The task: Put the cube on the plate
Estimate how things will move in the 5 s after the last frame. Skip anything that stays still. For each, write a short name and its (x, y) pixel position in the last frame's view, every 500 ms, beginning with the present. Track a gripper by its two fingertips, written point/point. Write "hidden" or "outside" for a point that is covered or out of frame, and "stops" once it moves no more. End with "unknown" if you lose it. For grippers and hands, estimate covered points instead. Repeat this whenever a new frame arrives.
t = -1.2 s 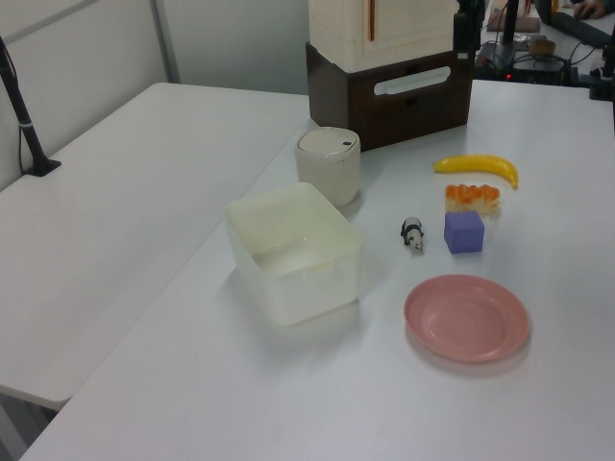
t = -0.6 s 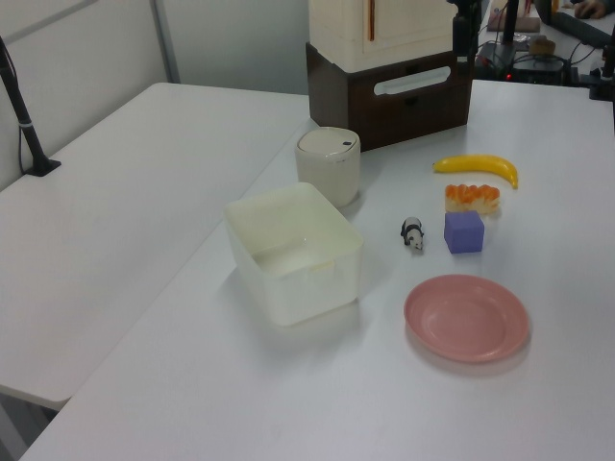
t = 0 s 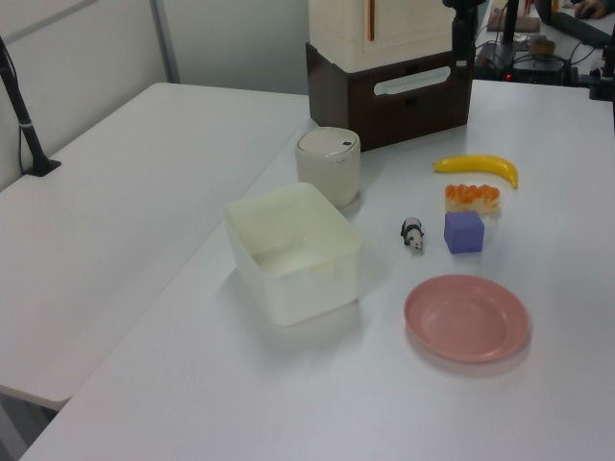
gripper: (469, 57)/(463, 77) (464, 69)/(460, 90) (463, 86)/(460, 108) (465, 99)/(465, 121) (467, 106)/(467, 128) (466, 126)/(467, 149) (460, 163)/(462, 188) (457, 198)/(459, 224) (452, 209)/(459, 236) stops

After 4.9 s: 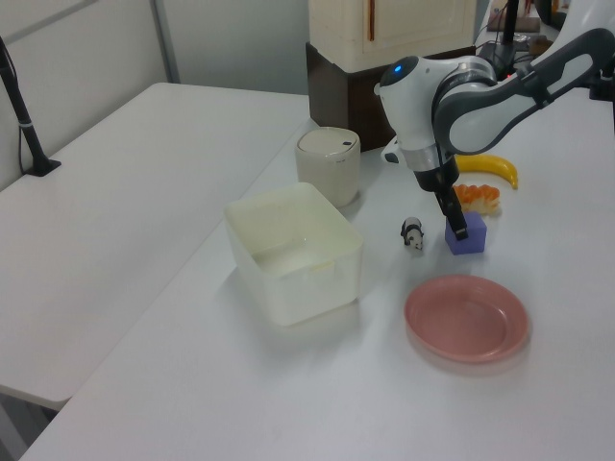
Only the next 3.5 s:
purple cube: (465, 233) (465, 233) (462, 229) (461, 249) (466, 289) (462, 307) (453, 307) (453, 307)
gripper: (451, 210)/(462, 236) (453, 215)/(463, 238) (452, 217)/(459, 232) (445, 230)/(452, 248) (457, 269)/(469, 291) (445, 255)/(461, 293) (419, 184)/(412, 216) (441, 92)/(424, 115)

